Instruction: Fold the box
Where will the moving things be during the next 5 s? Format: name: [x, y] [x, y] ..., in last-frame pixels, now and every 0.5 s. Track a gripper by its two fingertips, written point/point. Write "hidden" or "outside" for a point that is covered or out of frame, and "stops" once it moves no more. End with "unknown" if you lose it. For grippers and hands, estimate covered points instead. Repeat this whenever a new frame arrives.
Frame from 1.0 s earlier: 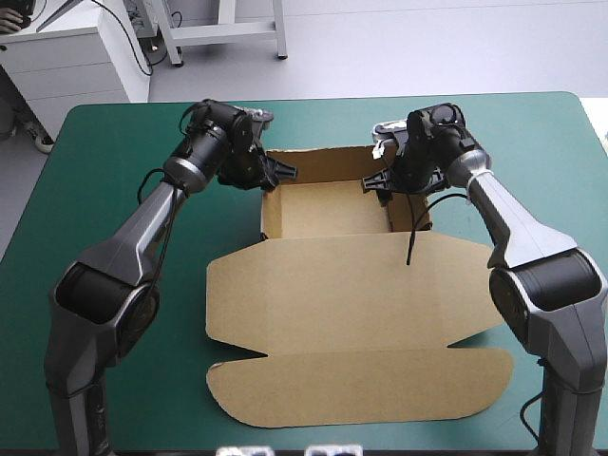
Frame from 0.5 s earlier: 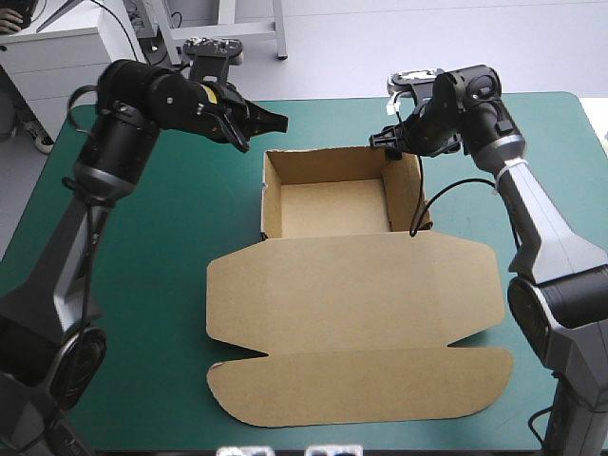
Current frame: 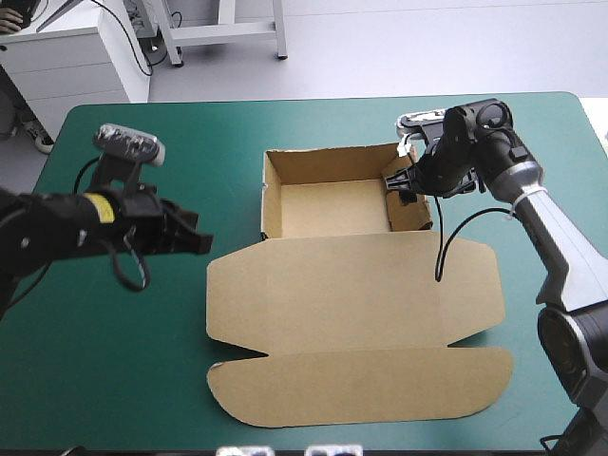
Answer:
brown cardboard box: [353, 288] [353, 288] [345, 290] [420, 233] [474, 202] [479, 220] [475, 227] stops
left gripper: [198, 216]/[211, 242] [154, 327]/[163, 375] [160, 348]/[168, 405] [162, 343]/[170, 402] [163, 333]/[171, 396] [162, 320]/[171, 388] [163, 323]/[171, 389] [164, 330]/[171, 395] [169, 341]/[173, 403] [177, 351]/[177, 415] [178, 357]/[175, 431]
right gripper: [404, 203]/[410, 201] [393, 224]/[425, 225] [408, 225]/[414, 225] [493, 179]/[500, 179] [557, 157]/[564, 159] [563, 178]/[574, 183] [542, 178]/[564, 189] [514, 170]/[534, 179] [476, 218]/[483, 246] [462, 293]/[453, 350] [478, 326]/[463, 391]

